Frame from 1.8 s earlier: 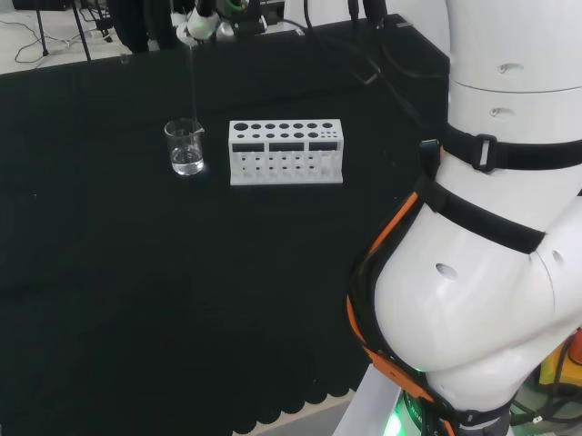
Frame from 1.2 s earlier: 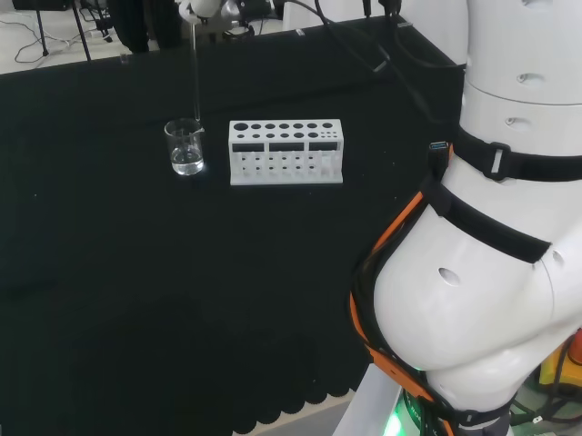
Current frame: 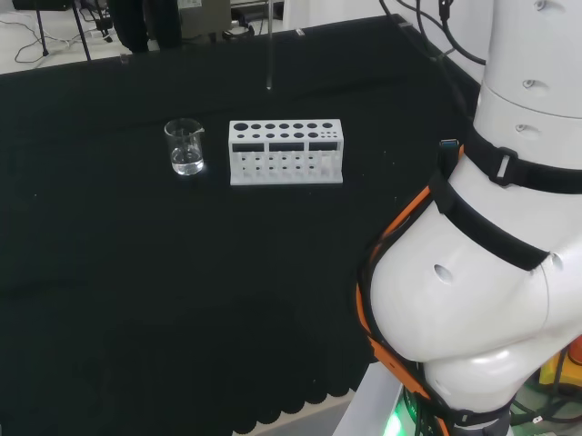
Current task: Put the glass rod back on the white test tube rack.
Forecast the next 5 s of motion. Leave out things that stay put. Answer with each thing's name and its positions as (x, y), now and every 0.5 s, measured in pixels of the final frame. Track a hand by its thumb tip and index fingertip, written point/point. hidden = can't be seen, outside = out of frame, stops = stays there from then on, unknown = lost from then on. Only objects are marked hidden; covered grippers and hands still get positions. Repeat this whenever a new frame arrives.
glass rod: (270, 22) (291, 28) (304, 34) (308, 33) (312, 30) (312, 30) (310, 35) (307, 41) (302, 49) stops
robot hand: outside (303, 1)/(297, 0) (308, 3)/(302, 0) outside outside outside (317, 3)/(311, 1) (312, 9)/(306, 4) (306, 18)/(300, 13) (304, 25)/(298, 20) (307, 27)/(300, 22)

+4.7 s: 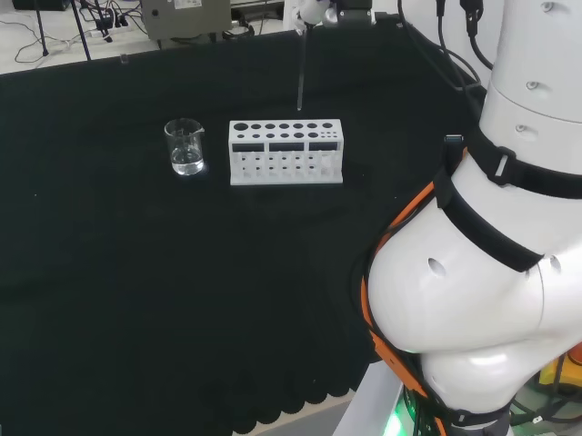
glass rod: (303, 49) (304, 51) (307, 51) (307, 57) (307, 63) (304, 71) (303, 81) (302, 91) (302, 98) (300, 105) (295, 109)
robot hand: (305, 26)/(298, 22) (308, 26)/(301, 22) (310, 26)/(302, 22) (310, 31)/(303, 26) (308, 35)/(301, 29) (306, 42)/(298, 37) (304, 52)/(297, 46) (303, 62)/(296, 55) (303, 69)/(295, 63) (302, 74)/(294, 63) (305, 71)/(293, 42)

